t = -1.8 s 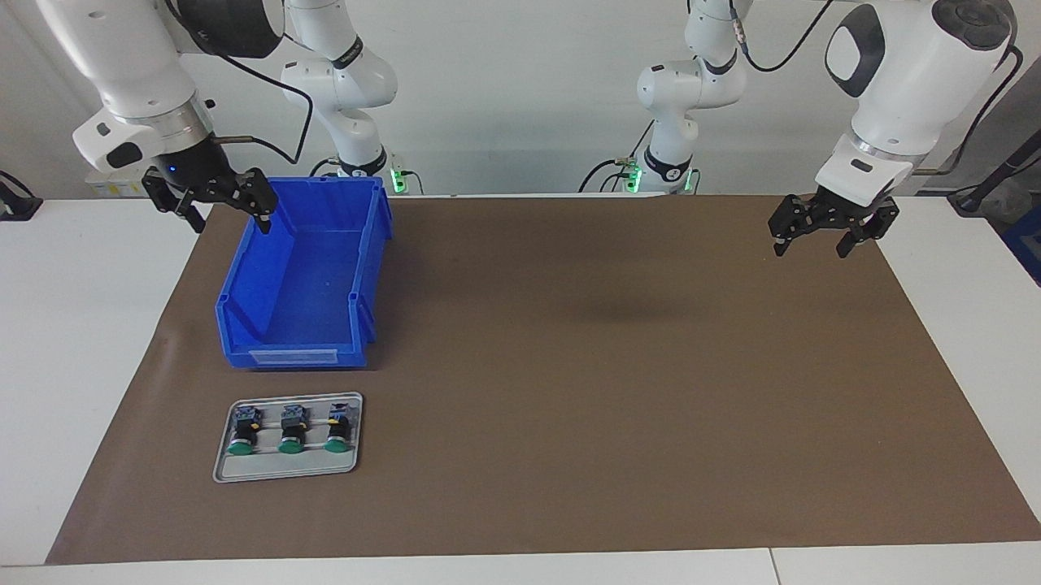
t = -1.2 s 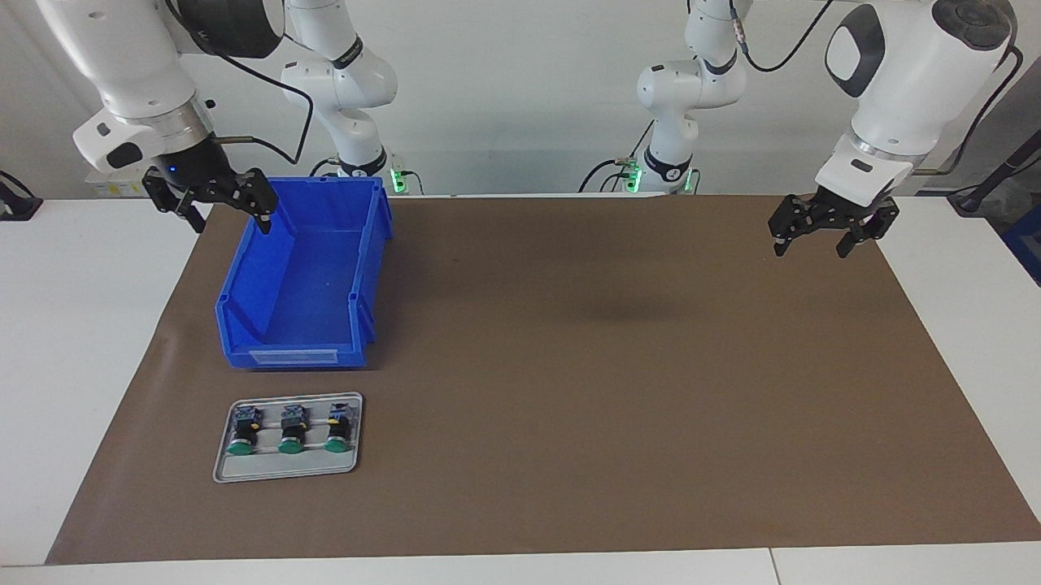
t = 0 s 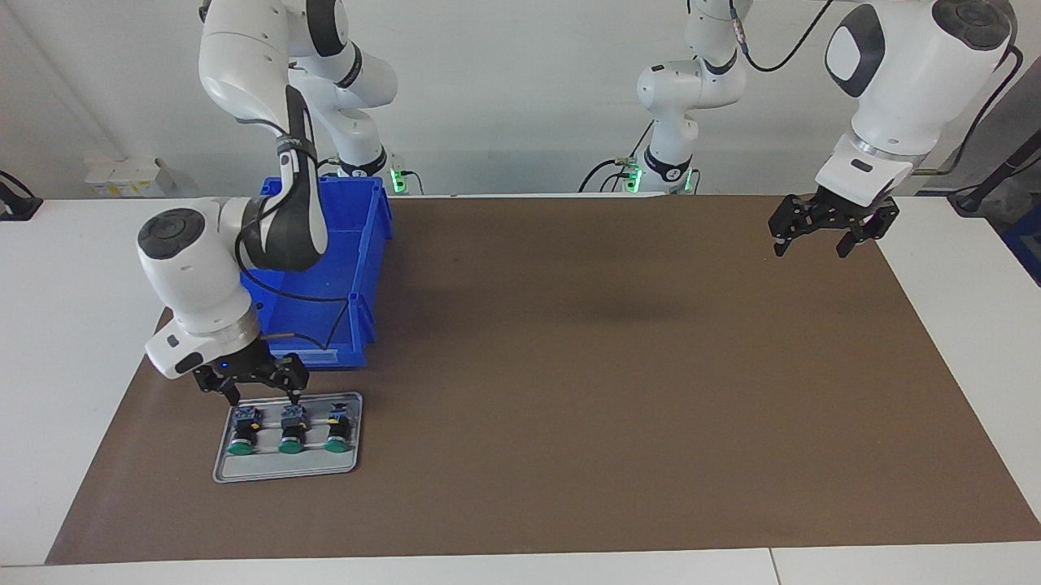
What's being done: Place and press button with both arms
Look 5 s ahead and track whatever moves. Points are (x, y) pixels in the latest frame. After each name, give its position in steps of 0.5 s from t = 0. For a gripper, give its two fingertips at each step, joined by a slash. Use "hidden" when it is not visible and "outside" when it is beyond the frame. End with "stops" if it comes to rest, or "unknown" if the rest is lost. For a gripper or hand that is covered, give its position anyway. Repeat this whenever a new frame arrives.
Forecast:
green push button: (293, 429) (293, 429) (290, 430) (275, 433) (271, 416) (353, 373) (479, 338) (564, 325) (596, 318) (592, 325) (590, 328)
robot's right gripper: (238, 402)/(293, 401) (255, 430)/(306, 426) (271, 430)/(307, 426) (275, 435)/(297, 433) (255, 405)/(277, 411) (361, 366)/(372, 382) (486, 327)/(493, 344) (571, 326)/(579, 341) (597, 314)/(604, 328) (591, 323)/(597, 337) (586, 305)/(600, 334)

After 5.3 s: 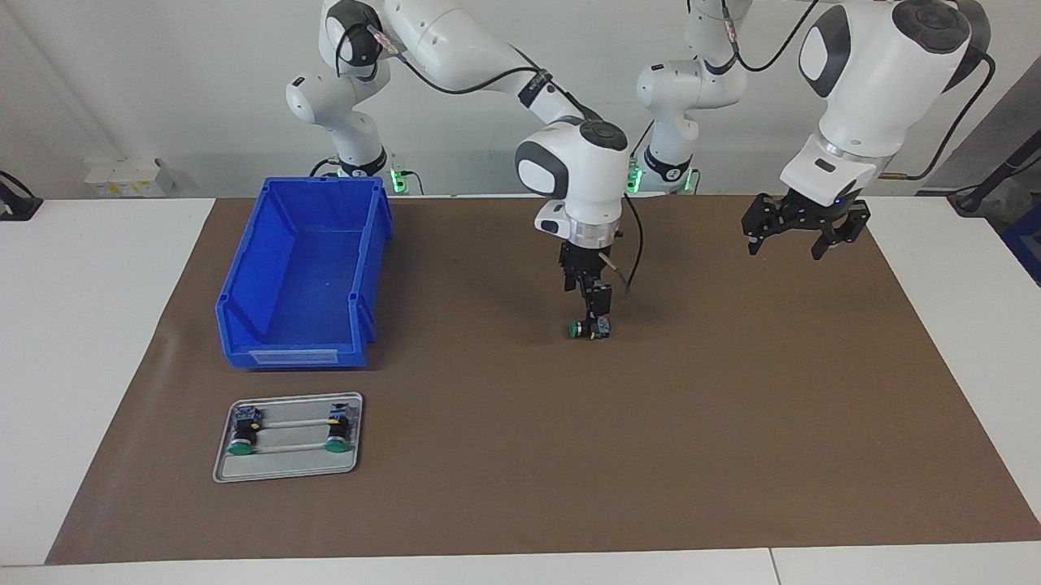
robot's left gripper: (756, 249)/(815, 253) (680, 239)/(735, 257) (634, 233)/(673, 265) (611, 237)/(640, 271) (599, 244)/(617, 275) (595, 240)/(615, 275) (588, 251)/(606, 286) (582, 271)/(597, 305) (571, 297)/(583, 331) (567, 311)/(579, 345) (571, 309)/(581, 343)
robot's right gripper: (569, 292)/(589, 322) (470, 290)/(497, 321) (312, 298)/(350, 324) (195, 261)/(247, 275) (175, 213)/(233, 222) (218, 223)/(277, 228) (200, 213)/(261, 217) stops

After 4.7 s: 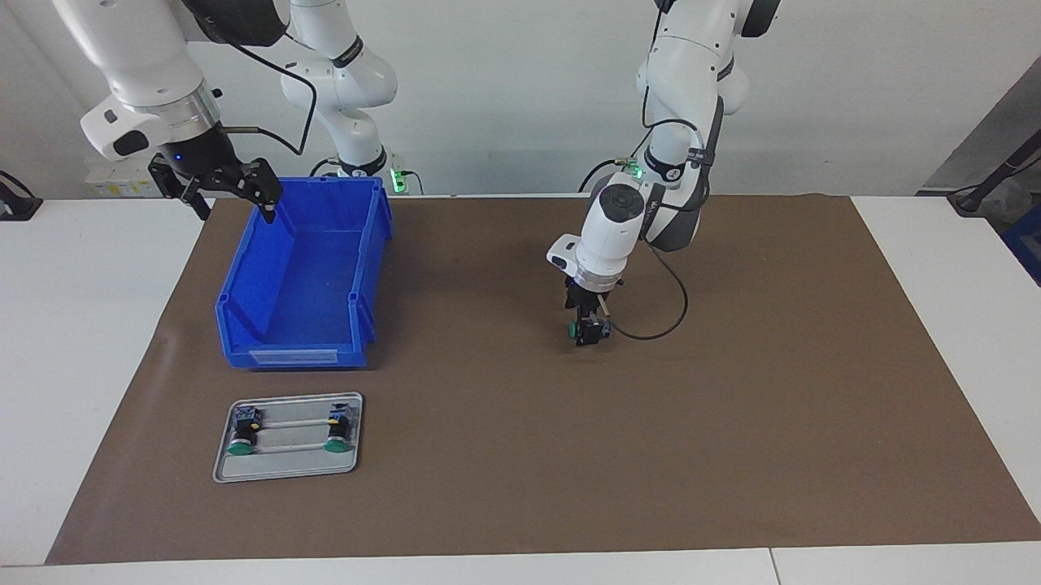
green push button: (590, 328) (590, 328) (590, 328) (591, 327) (595, 332) (601, 338) (619, 334) (657, 329) (687, 320) (699, 314) (690, 299)
robot's left gripper: (569, 310)/(580, 344) (571, 310)/(580, 343) (571, 317)/(578, 342) (574, 325)/(578, 339) (579, 330)/(583, 345) (584, 338)/(591, 353) (600, 331)/(610, 348) (639, 322)/(649, 341) (673, 311)/(682, 330) (685, 305)/(694, 325) (682, 292)/(688, 311)

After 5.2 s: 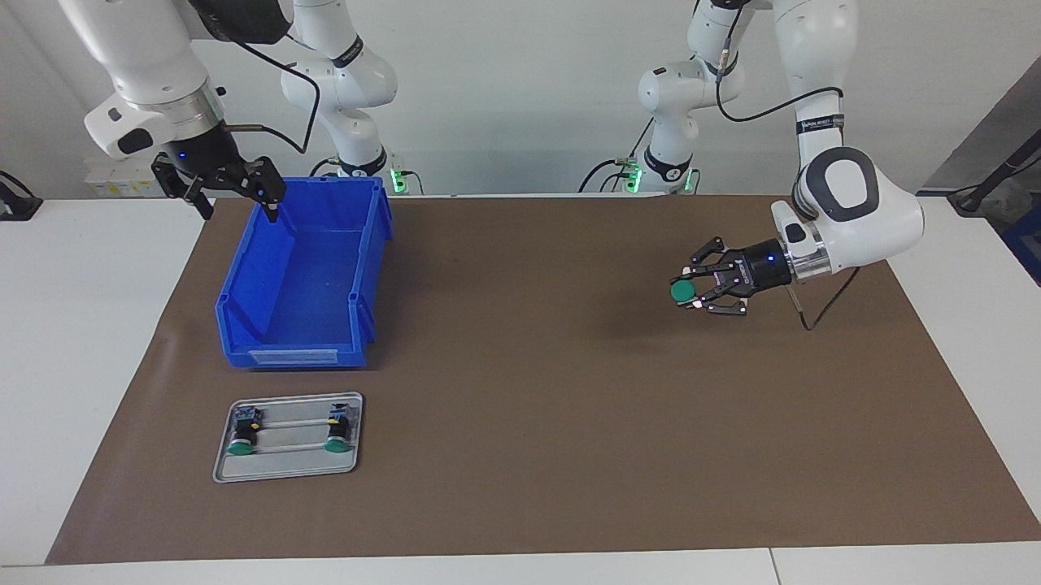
green push button: (686, 294) (666, 299) (647, 307) (626, 321) (610, 331) (607, 335) (601, 324) stops
robot's left gripper: (673, 285)/(680, 304) (655, 290)/(661, 308) (636, 299)/(643, 317) (614, 314)/(623, 331) (599, 328)/(608, 344) (597, 327)/(606, 343) (592, 317)/(600, 332) (591, 315)/(599, 330) (591, 315)/(599, 331) (592, 314)/(600, 332) (592, 309)/(606, 336)

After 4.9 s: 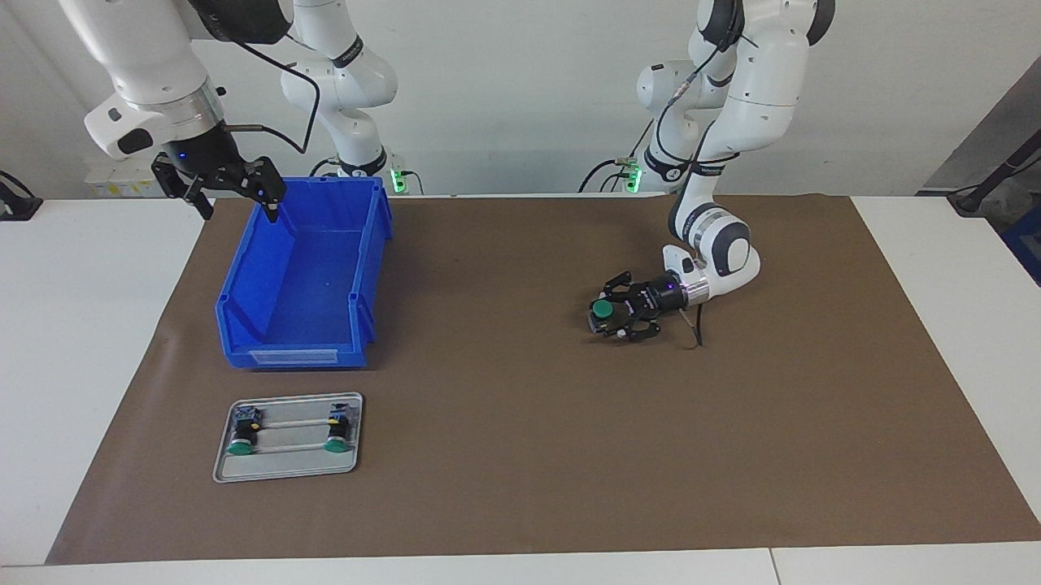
robot's left gripper: (592, 309)/(606, 336) (593, 302)/(612, 339) (591, 300)/(609, 336) (585, 295)/(602, 332) (582, 292)/(598, 328) (584, 287)/(600, 324) (592, 279)/(609, 321) (618, 281)/(636, 333) (637, 264)/(662, 319) (667, 243)/(707, 287) (698, 225)/(749, 253)

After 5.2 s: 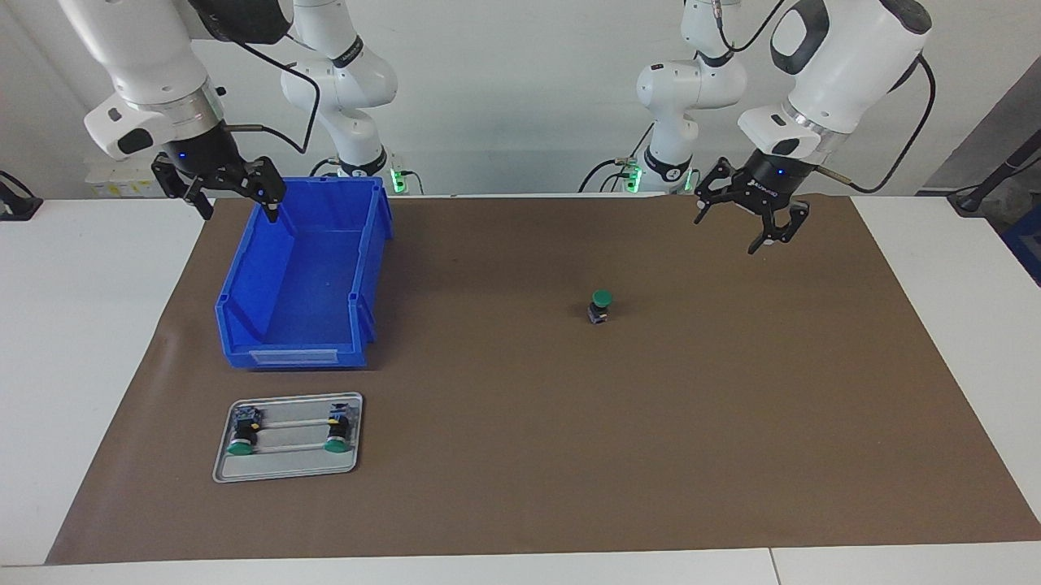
robot's left gripper: (701, 221)/(751, 248) (692, 226)/(745, 236) (625, 238)/(650, 240) (604, 279)/(604, 279) (602, 288)/(602, 288) (601, 300)/(601, 300) (603, 301)/(603, 301) (602, 305)/(603, 305) (611, 296)/(611, 296) (698, 283)/(699, 283) (764, 232)/(780, 232)

